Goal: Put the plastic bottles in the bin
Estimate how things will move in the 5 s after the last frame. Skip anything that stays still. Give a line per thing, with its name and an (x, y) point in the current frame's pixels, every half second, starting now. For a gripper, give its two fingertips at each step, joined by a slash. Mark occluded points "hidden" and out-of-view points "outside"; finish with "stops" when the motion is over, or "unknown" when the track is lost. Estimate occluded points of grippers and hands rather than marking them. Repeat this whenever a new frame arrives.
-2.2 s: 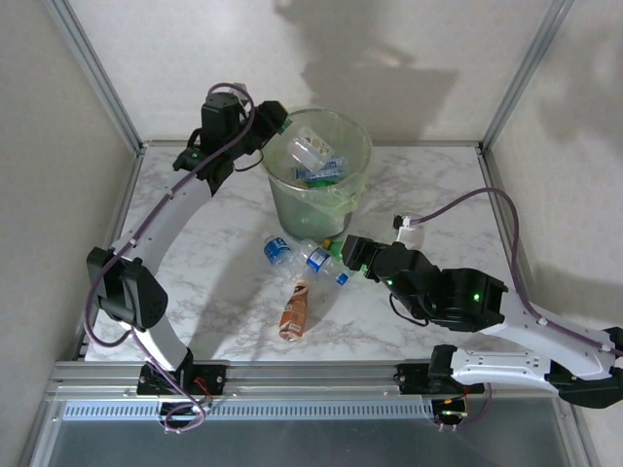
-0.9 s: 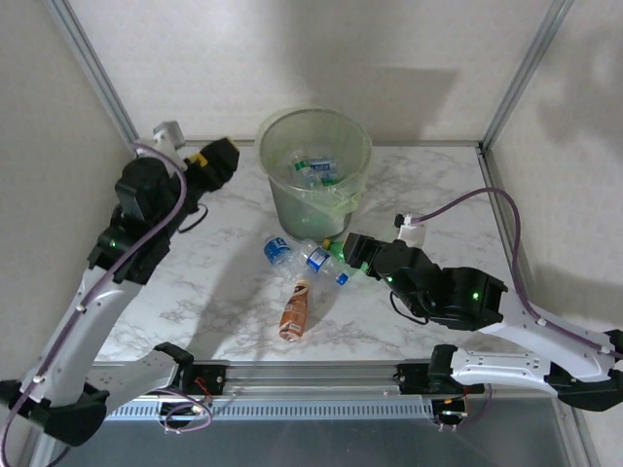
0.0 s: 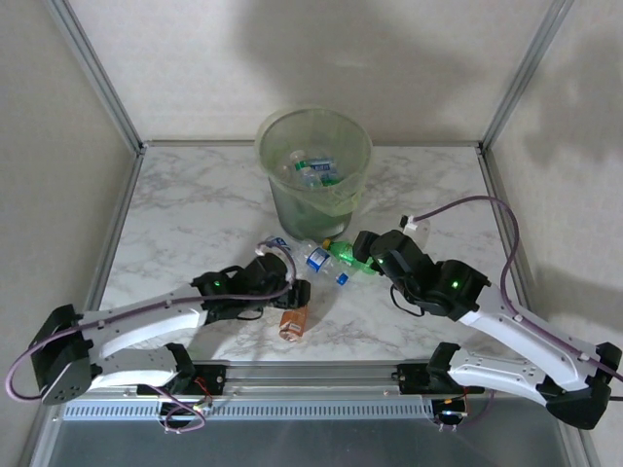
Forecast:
orange-brown bottle: (295, 311) (295, 311) (295, 311) (301, 298) (317, 265) (313, 260) (312, 259) (313, 258) (311, 250) (305, 213) (311, 151)
robot's left gripper: (275, 285)/(305, 288) (282, 304)/(313, 312) (287, 312)/(309, 319) (290, 310)/(308, 317) (304, 269)/(323, 280) (304, 257)/(321, 272) (303, 254)/(321, 270) (305, 255)/(321, 271) (298, 246)/(322, 268) (255, 206)/(295, 219) (218, 196)/(249, 185)
robot's right gripper: (364, 239)/(398, 254) (366, 241)/(399, 256) (366, 242)/(399, 257) (370, 240)/(403, 255) (351, 218)/(379, 229) (329, 225)/(350, 231) (325, 227)/(342, 232) (322, 226)/(336, 231) (324, 224)/(331, 227) (333, 181)/(340, 184) (343, 125)/(349, 131)

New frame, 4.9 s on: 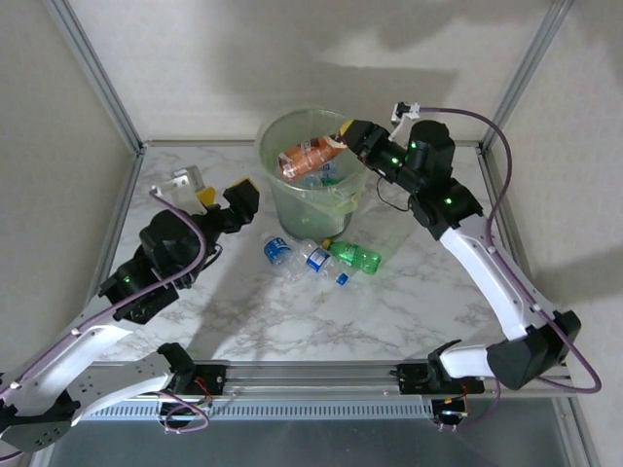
orange-brown bottle: (311, 155) (308, 139) (305, 133) (318, 144) stops
clear bottle with blue label and white cap: (281, 257) (281, 257) (281, 257) (281, 257) (281, 257) (282, 258) (282, 260) (277, 268) (273, 268) (274, 239) (279, 191)
robot's left gripper: (214, 188)/(248, 178) (212, 214)/(234, 195) (223, 231)/(240, 210) (226, 241)/(240, 218) (233, 250)/(245, 228) (251, 255)/(271, 232) (258, 260)/(280, 240) (256, 269)/(276, 254) (257, 268)/(273, 256) (255, 233)/(268, 218) (262, 160)/(268, 145)
robot's right gripper: (344, 128)/(350, 134) (339, 117)/(345, 125) (336, 109)/(345, 122) (346, 98)/(360, 115) (360, 155)/(381, 165) (366, 216)/(391, 223) (363, 214)/(389, 221) (360, 215)/(386, 222) (360, 213)/(386, 220) (348, 199)/(373, 203) (322, 189)/(344, 186)

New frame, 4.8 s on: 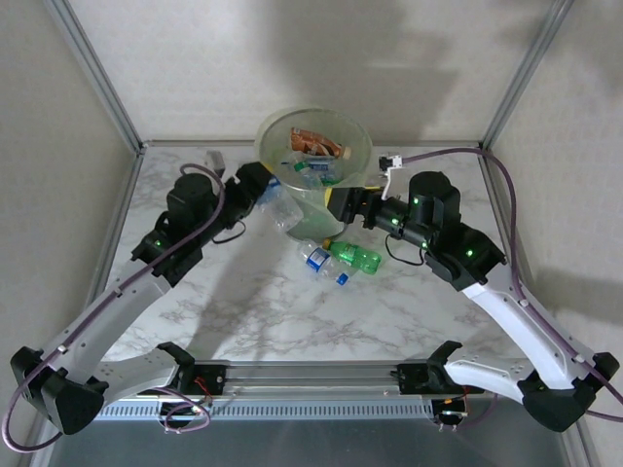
clear bottle with blue label and white cap: (277, 200) (282, 175) (281, 172) (280, 170) (282, 160) (285, 150) (293, 156) (302, 164) (305, 171) stops
robot's left gripper: (261, 184)/(270, 169) (268, 159)/(270, 143) (269, 154)/(267, 138) (270, 155)/(266, 139) (270, 154)/(266, 138) (269, 158)/(266, 131) (216, 178)/(229, 148) (203, 192)/(220, 164) (207, 195)/(225, 168) (215, 212)/(231, 187) (220, 222)/(233, 199)
robot's right gripper: (328, 192)/(351, 192) (310, 183)/(330, 179) (288, 183)/(307, 181) (282, 180)/(300, 179) (282, 180)/(295, 179) (288, 173)/(300, 173) (310, 137)/(324, 140) (302, 159)/(322, 159) (316, 147)/(342, 146) (366, 203)/(397, 207) (356, 244)/(386, 248)

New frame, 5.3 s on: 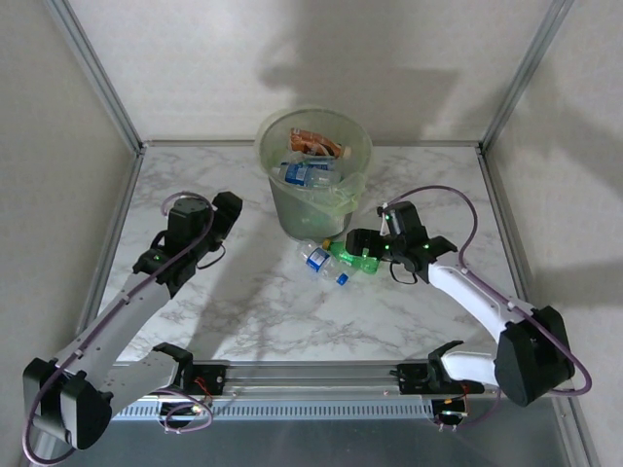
green bottle with yellow cap: (353, 256) (353, 256) (352, 257) (349, 262) (343, 265) (340, 265) (338, 265) (340, 264) (367, 230) (366, 136) (352, 147)
robot's left gripper: (223, 223)/(236, 200) (228, 230)/(240, 209) (231, 231)/(242, 211) (231, 232)/(243, 211) (232, 232)/(243, 212) (233, 230)/(243, 211) (234, 231)/(244, 212) (233, 232)/(244, 213) (233, 229)/(244, 209) (236, 230)/(247, 211) (235, 234)/(246, 215)
robot's right gripper: (351, 242)/(381, 246) (347, 243)/(376, 246) (345, 246)/(373, 249) (338, 256)/(365, 257) (331, 268)/(356, 268) (329, 280)/(353, 280) (331, 282)/(351, 282) (333, 286)/(352, 285) (359, 251)/(380, 254) (352, 158)/(374, 161) (336, 149)/(362, 147)

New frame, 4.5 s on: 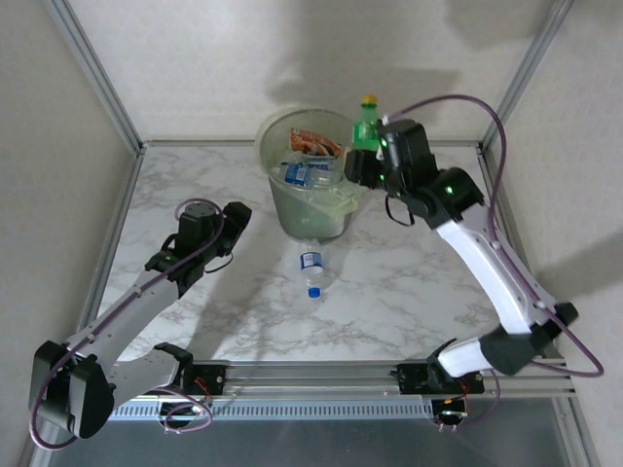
clear bottle with blue label and blue cap: (312, 268) (312, 268) (312, 268) (312, 268) (312, 268) (312, 268) (312, 268) (311, 268) hidden (332, 240) (333, 237)
green bottle with yellow cap: (366, 136) (352, 147) (343, 153) stops
robot's left gripper: (235, 230)/(246, 211) (235, 234)/(246, 215) (246, 241)/(260, 221) (276, 267)/(296, 251) (296, 281)/(328, 280) (299, 276)/(327, 278) (301, 275)/(323, 277) (302, 275)/(320, 277) (314, 286)/(332, 292) (323, 257)/(343, 261) (327, 248)/(345, 252)
robot's right gripper: (354, 161)/(376, 164) (336, 148)/(361, 147) (339, 142)/(372, 142) (366, 190)/(395, 191) (372, 211)/(399, 216) (370, 217)/(400, 224) (371, 218)/(399, 224) (371, 218)/(399, 224) (370, 214)/(398, 221) (348, 211)/(376, 217) (333, 211)/(357, 216)

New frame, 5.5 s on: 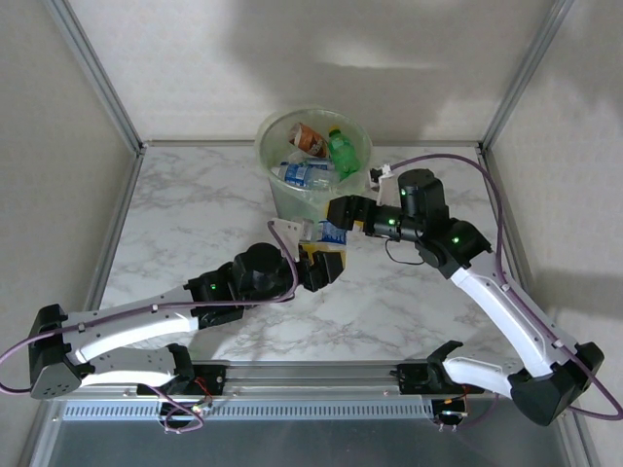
clear bottle with blue label and blue cap: (333, 234) (333, 233) (333, 219) (334, 160) (329, 134) (319, 127) (311, 128) (305, 135) (299, 143) (297, 155) (297, 157)
robot's left gripper: (328, 248)/(344, 253) (327, 245)/(343, 250) (321, 242)/(348, 249) (239, 192)/(265, 179) (230, 197)/(253, 179) (231, 202)/(253, 184) (226, 206)/(247, 188) (225, 206)/(245, 188) (224, 207)/(244, 189) (225, 207)/(244, 189) (217, 207)/(240, 185)
robot's right gripper: (325, 211)/(347, 216) (321, 212)/(338, 216) (322, 198)/(338, 201) (330, 113)/(350, 118) (331, 120)/(353, 121) (331, 94)/(347, 104) (305, 104)/(328, 126) (314, 106)/(333, 119) (304, 109)/(318, 115) (307, 132)/(323, 137) (322, 123)/(355, 132)

